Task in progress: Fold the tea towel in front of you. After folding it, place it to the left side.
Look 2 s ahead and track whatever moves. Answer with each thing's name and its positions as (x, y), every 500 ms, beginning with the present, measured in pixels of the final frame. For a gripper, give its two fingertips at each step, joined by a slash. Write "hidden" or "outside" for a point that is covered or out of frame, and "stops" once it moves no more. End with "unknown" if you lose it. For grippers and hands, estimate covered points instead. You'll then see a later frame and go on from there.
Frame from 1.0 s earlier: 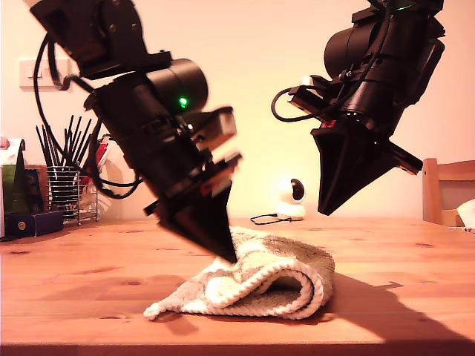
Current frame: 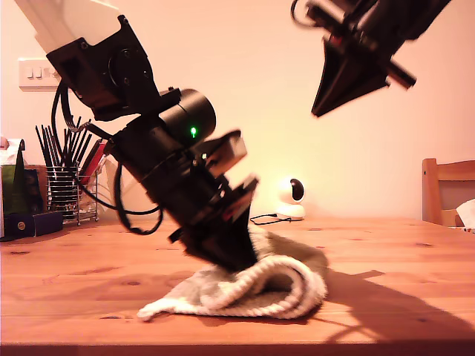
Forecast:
cream tea towel: (249, 279) (140, 266) (106, 263) (72, 260) (39, 257)
robot's left gripper: (263, 284)/(264, 284) (153, 276)/(154, 276) (55, 268)/(55, 268) (82, 165)/(82, 165) (112, 64)/(112, 64)
robot's right gripper: (315, 114)/(316, 114) (333, 122)/(334, 122) (333, 121)/(333, 121) (317, 110)/(317, 110) (332, 44)/(333, 44)

